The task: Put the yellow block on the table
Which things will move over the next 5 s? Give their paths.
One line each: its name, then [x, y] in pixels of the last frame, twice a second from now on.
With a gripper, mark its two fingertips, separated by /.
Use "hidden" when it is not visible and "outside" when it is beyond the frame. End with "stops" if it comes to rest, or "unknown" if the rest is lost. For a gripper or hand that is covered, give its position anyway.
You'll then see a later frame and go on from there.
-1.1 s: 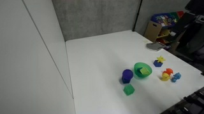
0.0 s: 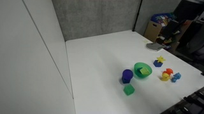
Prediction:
yellow block: [144, 72] [144, 72] [144, 72] [144, 72] [144, 72] [144, 72] [145, 71] [145, 70] [145, 63] [143, 57] [137, 58]
gripper: [167, 40]/[160, 44] [162, 43]/[154, 47] [156, 54]/[146, 57] [154, 61]/[144, 64] [155, 66]/[145, 68] [154, 68]/[144, 70] [149, 69]/[145, 70] [147, 68]/[146, 68] [147, 61]/[146, 61] [149, 49]/[148, 49] [151, 43]/[144, 45]

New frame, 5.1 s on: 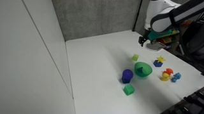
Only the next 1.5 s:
gripper: [151, 43]/[143, 46] [152, 45]/[142, 48] [157, 46]/[147, 49] [167, 41]/[157, 45]

